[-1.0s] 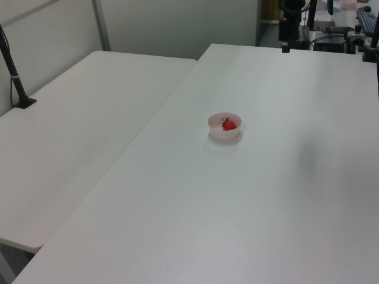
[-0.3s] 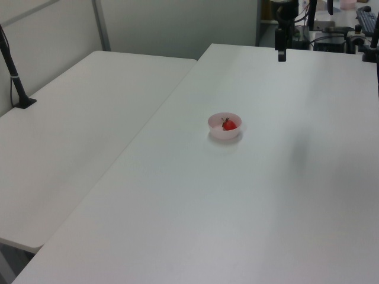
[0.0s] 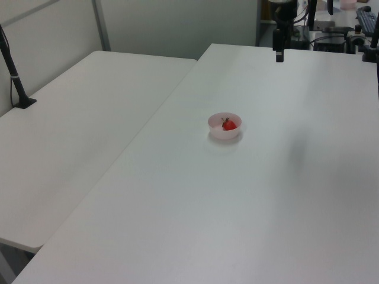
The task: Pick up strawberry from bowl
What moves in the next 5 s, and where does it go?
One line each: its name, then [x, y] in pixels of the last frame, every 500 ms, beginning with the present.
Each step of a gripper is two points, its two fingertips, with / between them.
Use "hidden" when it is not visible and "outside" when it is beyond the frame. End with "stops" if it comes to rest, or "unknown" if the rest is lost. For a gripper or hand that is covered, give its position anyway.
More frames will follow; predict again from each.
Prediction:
red strawberry: [229, 125] [229, 125] [229, 125] [229, 125] [229, 125] [229, 126] [227, 127] [225, 119] [233, 105] [246, 96] [249, 99]
gripper: [286, 50]/[279, 62] [265, 71]/[252, 83] [246, 94]/[231, 103] [237, 108]/[222, 115] [234, 116]/[220, 122] [232, 123]/[218, 129] [228, 129]/[220, 134] [224, 121]/[215, 125] [232, 104]/[225, 109] [245, 95]/[239, 100] [250, 98]/[243, 103]

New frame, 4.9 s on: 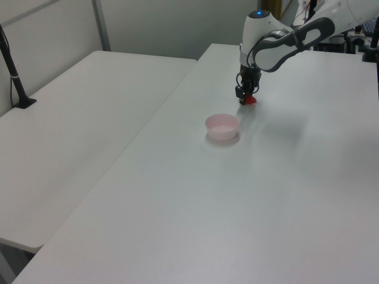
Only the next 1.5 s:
gripper: [249, 98]/[243, 103] [253, 90]/[241, 100] [259, 62]/[246, 74] [282, 45]/[272, 59]

